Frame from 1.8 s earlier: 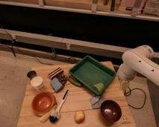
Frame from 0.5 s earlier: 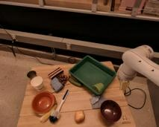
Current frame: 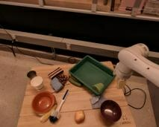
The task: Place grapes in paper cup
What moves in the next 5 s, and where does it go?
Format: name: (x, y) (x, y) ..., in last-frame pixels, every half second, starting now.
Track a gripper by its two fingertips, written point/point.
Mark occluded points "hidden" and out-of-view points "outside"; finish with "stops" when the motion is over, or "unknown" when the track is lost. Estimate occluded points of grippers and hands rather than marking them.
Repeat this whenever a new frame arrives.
robot's right gripper: (120, 89)/(115, 75) (111, 87)/(105, 73) (102, 85)/(96, 72) (102, 84)/(95, 71) (93, 82)/(86, 70) (91, 82)/(82, 70) (84, 81)/(74, 71) (79, 83)/(69, 73) (74, 83)/(65, 74) (68, 85)/(59, 76) (68, 86)/(59, 77)

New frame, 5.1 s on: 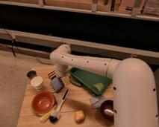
robot's right gripper: (67, 86)/(58, 78) (67, 88)/(58, 80) (67, 89)/(59, 80) (70, 89)/(60, 79) (76, 89)/(67, 79) (78, 89)/(69, 78) (78, 86)/(70, 76) (78, 84)/(69, 75) (75, 83)/(67, 74) (70, 81)/(61, 72) (67, 84)/(59, 74)

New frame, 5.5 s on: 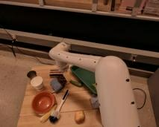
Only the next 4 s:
robot's right gripper: (69, 82)/(61, 72) (70, 81)/(62, 70) (69, 87)/(62, 76) (69, 89)/(65, 78) (70, 89)/(65, 78) (72, 88)/(66, 78) (72, 86)/(65, 76) (72, 84)/(65, 74) (71, 83)/(63, 74)

